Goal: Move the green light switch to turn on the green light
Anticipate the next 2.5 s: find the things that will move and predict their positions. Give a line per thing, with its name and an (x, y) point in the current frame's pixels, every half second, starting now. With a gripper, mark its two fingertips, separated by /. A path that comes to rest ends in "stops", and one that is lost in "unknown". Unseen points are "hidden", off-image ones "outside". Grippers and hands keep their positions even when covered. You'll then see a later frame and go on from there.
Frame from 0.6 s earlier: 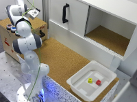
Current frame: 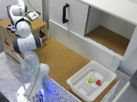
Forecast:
gripper: (25, 26)/(24, 27) (24, 27)/(24, 27) (22, 27)/(22, 27) (20, 28)/(20, 28) (20, 27)/(20, 27) (19, 27)/(19, 27)

